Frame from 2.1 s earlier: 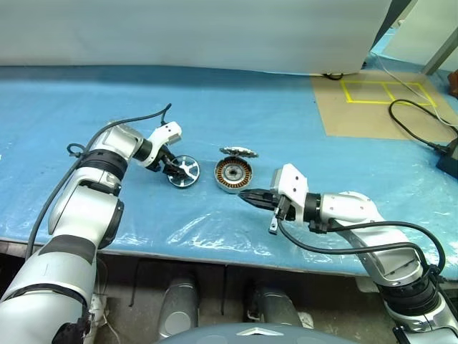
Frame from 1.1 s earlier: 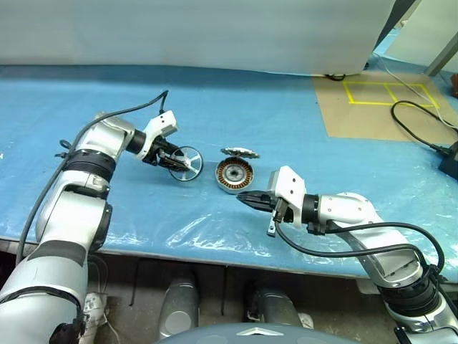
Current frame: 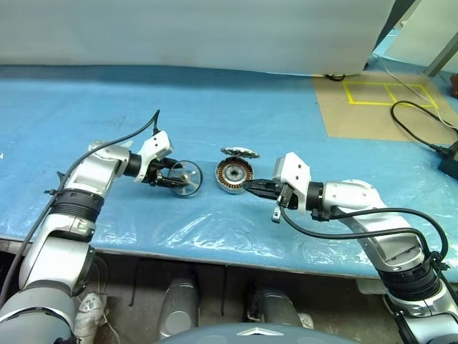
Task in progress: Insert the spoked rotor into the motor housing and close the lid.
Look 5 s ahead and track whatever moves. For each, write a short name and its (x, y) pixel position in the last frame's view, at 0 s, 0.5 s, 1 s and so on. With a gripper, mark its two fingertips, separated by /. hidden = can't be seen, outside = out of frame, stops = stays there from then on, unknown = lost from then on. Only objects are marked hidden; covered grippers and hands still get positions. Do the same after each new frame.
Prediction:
spoked rotor: (185, 178) (167, 179) stops
left gripper: (188, 184)/(183, 166) (170, 191)/(167, 170) (160, 184)/(159, 162) (170, 173)/(170, 151) (162, 184)/(164, 163) (164, 187)/(165, 164) (165, 188)/(166, 164) (167, 181)/(168, 167) (170, 183)/(172, 169) (169, 186)/(170, 171) (173, 186)/(174, 171)
right gripper: (241, 186)/(243, 183) (240, 186)/(241, 183) (238, 187)/(240, 184) (235, 191)/(237, 188) (236, 198)/(238, 195) (236, 199)/(238, 196) (236, 199)/(238, 196) (237, 199)/(238, 196) (238, 201)/(239, 198) (238, 202)/(240, 199) (242, 201)/(243, 198)

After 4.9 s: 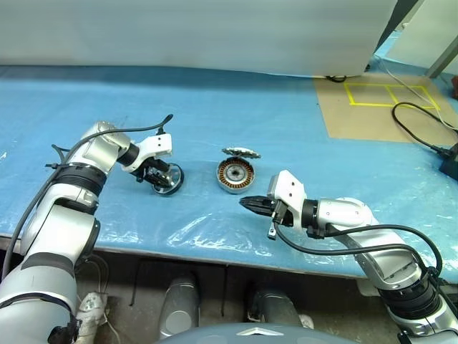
spoked rotor: (167, 179) (178, 175) (178, 173) (179, 174) (177, 175) (175, 174) stops
left gripper: (170, 186)/(171, 171) (184, 186)/(184, 171) (183, 166)/(181, 152) (173, 172)/(171, 161) (181, 173)/(179, 160) (180, 172)/(178, 160) (177, 172)/(177, 159) (175, 175)/(176, 161) (173, 178)/(175, 164) stops
right gripper: (239, 202)/(240, 199) (252, 198)/(254, 195) (256, 203)/(258, 201) (255, 202)/(257, 200) (260, 178)/(261, 176) (259, 185)/(260, 182) (258, 189)/(260, 186) (258, 192)/(259, 190) stops

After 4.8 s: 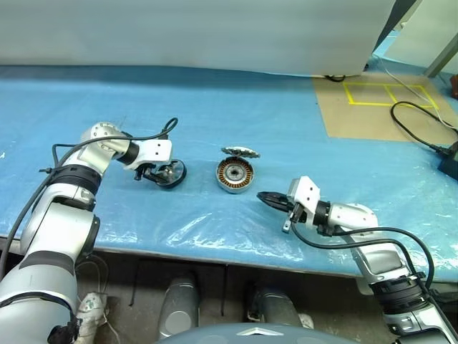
spoked rotor: (170, 174) (176, 172) (183, 171) (201, 167) (220, 164) (228, 164) (223, 168) (228, 168) (234, 169) stops
silver motor lid: (240, 152) (240, 152) (240, 152) (240, 150) (240, 149) (235, 148) (224, 148) (230, 149) (236, 151) stops
left gripper: (168, 181)/(172, 166) (174, 179)/(178, 163) (182, 177)/(184, 161) (200, 174)/(200, 159) (218, 172)/(217, 156) (227, 171)/(225, 156) (223, 175)/(222, 159) (220, 176)/(219, 159) (216, 176)/(215, 159) (206, 180)/(201, 163) (203, 177)/(194, 162)
right gripper: (257, 196)/(258, 193) (256, 194)/(258, 191) (255, 191)/(257, 188) (257, 190)/(259, 187) (259, 188)/(261, 186) (260, 188)/(262, 185) (260, 189)/(262, 186) (259, 189)/(260, 187) (258, 189)/(259, 187) (255, 180)/(257, 175) (244, 181)/(250, 165)

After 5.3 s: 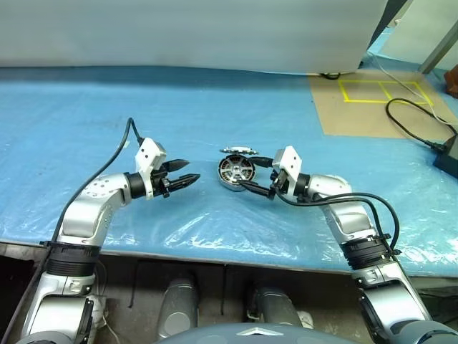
silver motor lid: (238, 150) (238, 150) (238, 150) (238, 150) (238, 150) (241, 151) (239, 151) (237, 151) (237, 153) (235, 165) (233, 169)
left gripper: (200, 175)/(190, 162) (206, 174)/(195, 161) (209, 174)/(197, 161) (213, 175)/(202, 161) (213, 175)/(202, 161) (213, 174)/(202, 161) (213, 173)/(203, 160) (215, 175)/(205, 161) (215, 174)/(205, 161) (210, 173)/(199, 160) (210, 174)/(200, 161)
right gripper: (237, 181)/(246, 159) (238, 176)/(244, 159) (236, 168)/(239, 162) (232, 164)/(233, 162) (225, 162)/(227, 160) (230, 166)/(232, 164) (229, 169)/(230, 167) (262, 148)/(263, 145) (235, 143)/(236, 140) (226, 159)/(228, 156) (223, 167)/(224, 164)

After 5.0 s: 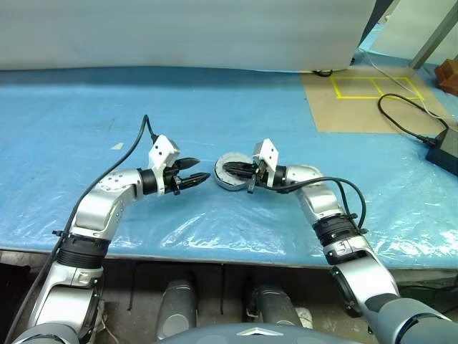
right gripper: (223, 167)/(224, 164) (220, 169)/(221, 167) (222, 169)/(226, 159) (225, 176)/(232, 156) (225, 183)/(234, 155) (223, 180)/(231, 156) (221, 178)/(229, 157) (220, 178)/(228, 158) (224, 179)/(232, 159) stops

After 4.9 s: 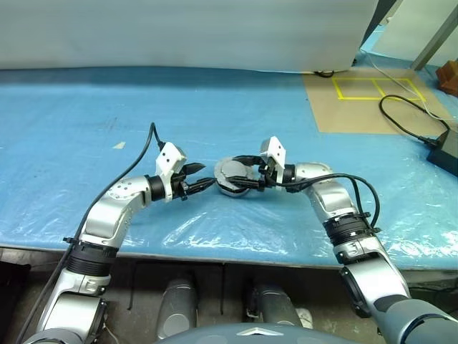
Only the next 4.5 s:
motor housing with copper coils: (234, 179) (234, 181) (234, 181) (236, 182) (237, 183) (238, 184) stops
silver motor lid: (233, 174) (233, 177) (234, 178) (236, 179) (237, 179) (238, 180) (238, 181) stops
left gripper: (216, 179)/(205, 166) (216, 180)/(205, 167) (215, 181)/(205, 168) (216, 180)/(205, 168) (217, 180)/(207, 167) (218, 180)/(207, 167) (218, 181)/(208, 168) (221, 180)/(210, 167) (232, 178)/(220, 161) (239, 173)/(230, 160)
right gripper: (225, 178)/(232, 159) (224, 183)/(231, 162) (226, 184)/(232, 163) (228, 186)/(234, 165) (229, 185)/(235, 165) (230, 187)/(235, 165) (232, 189)/(235, 166) stops

